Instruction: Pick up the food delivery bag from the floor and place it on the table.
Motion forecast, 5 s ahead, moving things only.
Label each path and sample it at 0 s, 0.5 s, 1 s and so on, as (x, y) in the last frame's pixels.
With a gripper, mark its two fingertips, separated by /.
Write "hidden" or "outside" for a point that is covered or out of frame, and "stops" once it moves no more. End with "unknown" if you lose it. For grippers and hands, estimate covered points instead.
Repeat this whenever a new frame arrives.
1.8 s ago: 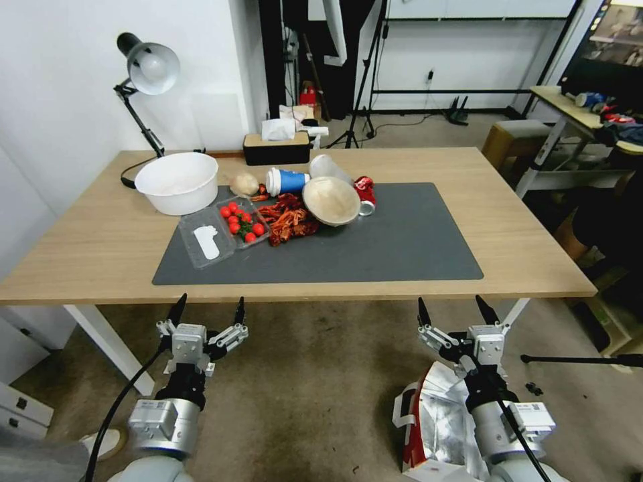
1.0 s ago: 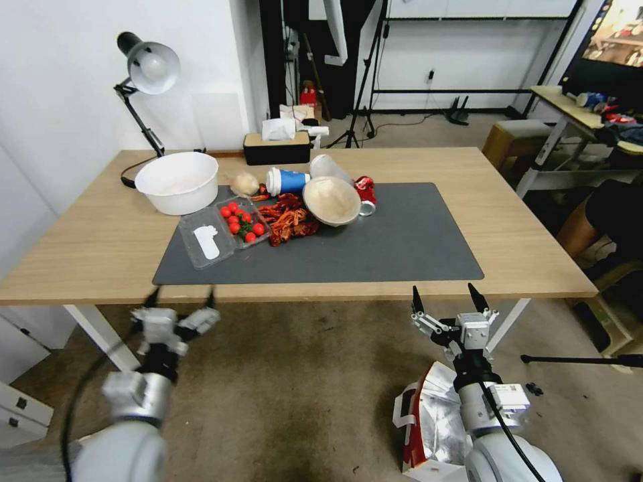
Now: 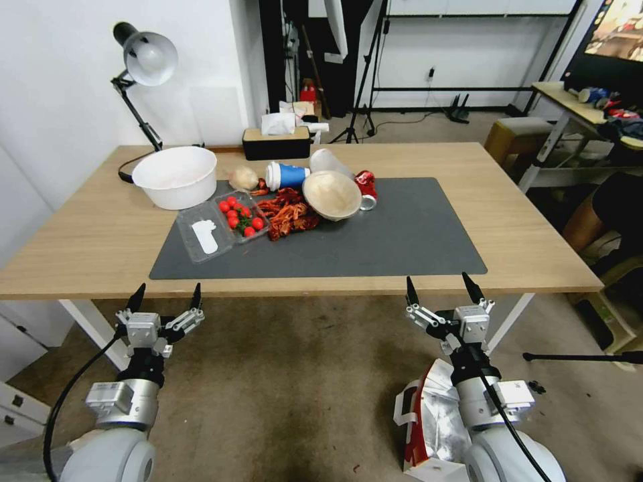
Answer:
red and white delivery bag: (456, 429) (459, 427) (462, 426) (464, 424) (467, 423) (470, 422) (473, 420) (476, 419) (479, 417) (483, 415) (487, 413)
robot's left gripper: (147, 283)/(200, 283) (156, 286)/(208, 288) (157, 288)/(210, 289) (162, 289)/(214, 291) stops

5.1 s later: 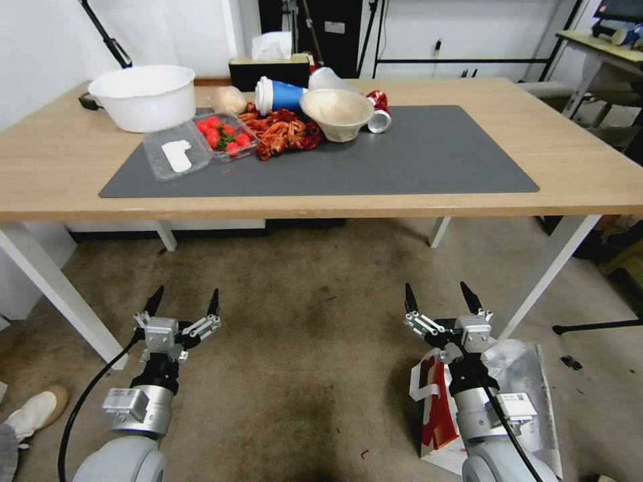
red and white delivery bag: (488, 413) (492, 410) (495, 407) (499, 405) (503, 402) (508, 398) (512, 394) stops
robot's right gripper: (462, 283)/(409, 285) (461, 284)/(408, 285) (461, 283)/(408, 285) (462, 283)/(409, 284) (462, 282)/(409, 284) (461, 284)/(409, 285) (464, 283)/(411, 285) (485, 279)/(429, 279) (566, 287)/(502, 285) (625, 309)/(555, 304) (627, 323)/(561, 320)

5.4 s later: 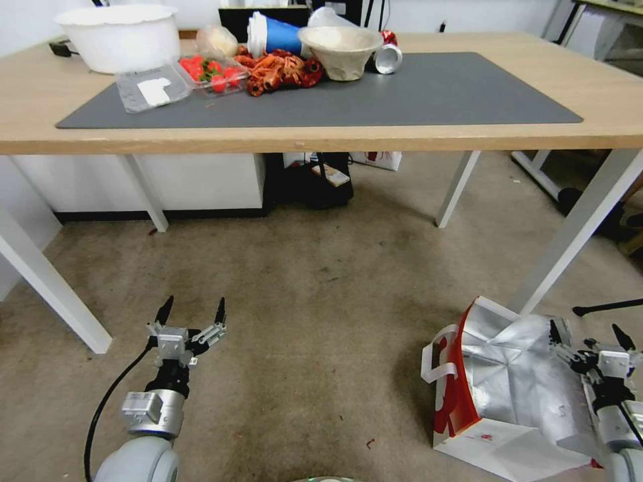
red and white delivery bag: (512, 394) (511, 394) (510, 394) (509, 393) (505, 391) (498, 384) (492, 377) (484, 374) (463, 365) (449, 363) (437, 363)
robot's left gripper: (175, 297)/(224, 298) (179, 294)/(228, 296) (179, 293)/(227, 295) (179, 294)/(227, 295) (178, 293)/(226, 295) (174, 293)/(224, 295) (171, 293)/(221, 294) (170, 293)/(220, 294) (163, 292)/(213, 292) (146, 293)/(199, 288) (159, 286)/(208, 285)
robot's right gripper: (612, 327)/(552, 322) (602, 334)/(546, 329) (585, 332)/(547, 327) (566, 329)/(557, 328) (559, 329)/(559, 329) (552, 315)/(552, 315) (540, 296)/(540, 296) (523, 274)/(523, 274) (498, 260)/(498, 260) (478, 244)/(478, 244) (469, 243)/(469, 244)

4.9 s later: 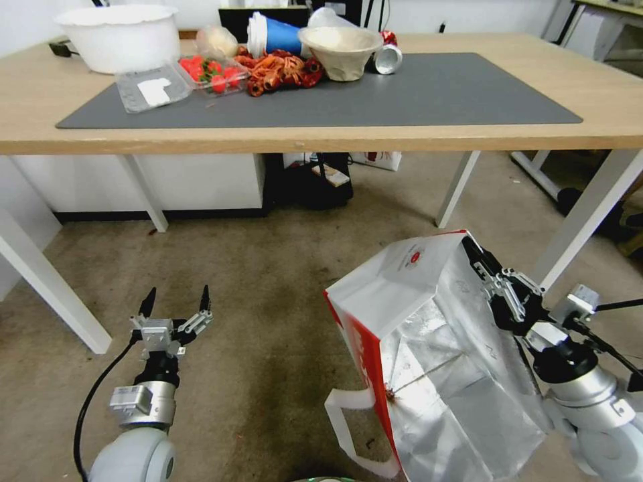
red and white delivery bag: (437, 361) (435, 370) (428, 380) (434, 383) (434, 395) (438, 396) (439, 398) stops
robot's left gripper: (158, 288)/(208, 285) (153, 283)/(205, 282) (153, 282)/(206, 282) (157, 281)/(209, 283) (158, 282)/(210, 283) (156, 282)/(209, 284) (154, 285)/(207, 286) (146, 288)/(201, 290) stops
robot's right gripper: (468, 243)/(468, 243) (470, 248)/(470, 248) (484, 262)/(484, 262) (486, 269)/(486, 269) (488, 274)/(488, 274) (489, 279)/(489, 279) (491, 280)/(491, 280) (493, 282)/(493, 282) (493, 285)/(493, 285) stops

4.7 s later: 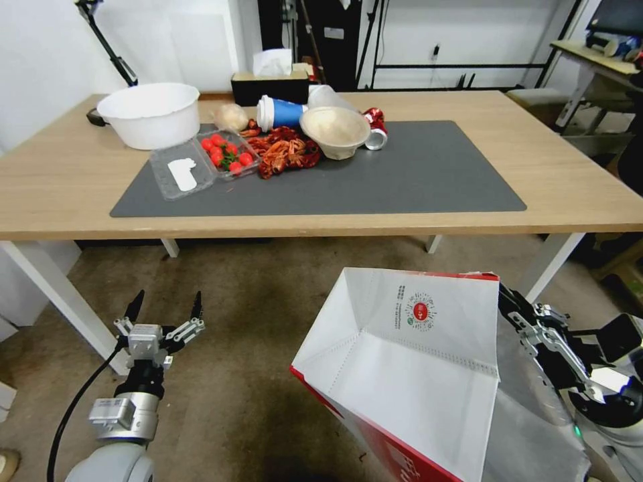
red and white delivery bag: (442, 401) (441, 403) (442, 403) (441, 404) (439, 405) (436, 406) (436, 406) (435, 406) (433, 403) (432, 384) (433, 335)
robot's right gripper: (493, 287)/(493, 287) (493, 287)/(493, 288) (494, 290)/(494, 290) (492, 291)/(492, 291) (489, 295)/(490, 295) (486, 294)/(486, 295) (486, 295)/(486, 296) (485, 295)/(485, 295) (484, 295)/(484, 295) (498, 269)/(498, 270) (501, 223)/(501, 223)

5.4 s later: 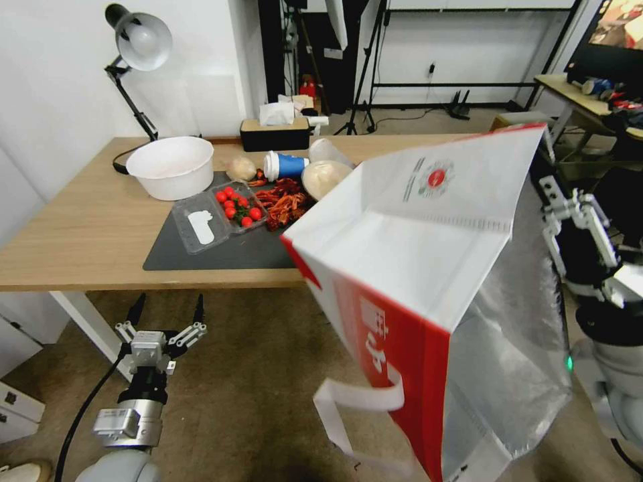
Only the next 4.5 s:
red and white delivery bag: (434, 296) (464, 221) (486, 183) (492, 177) (501, 176) (490, 166) (480, 161) (472, 163) (466, 164) (466, 164)
robot's left gripper: (146, 293)/(202, 295) (151, 295)/(206, 297) (154, 297)/(209, 299) stops
robot's right gripper: (532, 147)/(532, 147) (603, 54)/(603, 54) (624, 25)/(624, 25) (610, 58)/(610, 58) (623, 71)/(623, 71) (605, 85)/(600, 78) (615, 85)/(595, 62) (620, 90)/(590, 66) (620, 105)/(581, 97) (568, 157)/(521, 169)

